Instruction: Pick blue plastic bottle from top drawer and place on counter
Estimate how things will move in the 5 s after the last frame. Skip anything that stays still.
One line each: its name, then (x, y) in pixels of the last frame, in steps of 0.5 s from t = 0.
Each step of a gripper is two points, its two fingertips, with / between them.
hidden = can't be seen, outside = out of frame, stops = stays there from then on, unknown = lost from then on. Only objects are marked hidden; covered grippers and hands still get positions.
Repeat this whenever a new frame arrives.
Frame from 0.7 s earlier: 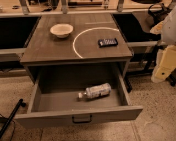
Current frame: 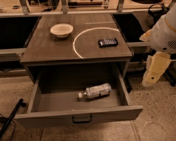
robot gripper with yellow fingers: (147, 85)/(141, 39) (140, 90)/(134, 46) (133, 94)/(127, 53) (125, 99)/(120, 60) (119, 101)/(114, 64) (115, 101)/(110, 65) (111, 97)/(105, 65) (107, 98)/(100, 67) (103, 100)/(97, 70) (101, 102)/(94, 73) (98, 101)/(92, 81)

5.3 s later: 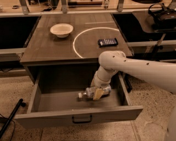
clear plastic bottle with blue label: (96, 92) (96, 92) (99, 90) (102, 86) (105, 83) (103, 76) (101, 64) (99, 60) (90, 49) (84, 44) (81, 39)
robot gripper with yellow fingers: (95, 99)/(92, 87) (96, 98)/(92, 88) (98, 96)/(94, 86) (102, 92)/(97, 82) (105, 90)/(99, 80) (104, 83)/(97, 72) (101, 71)/(94, 59) (99, 67)/(92, 55) (92, 56)/(84, 44) (85, 50)/(78, 38) (81, 45)/(75, 34)

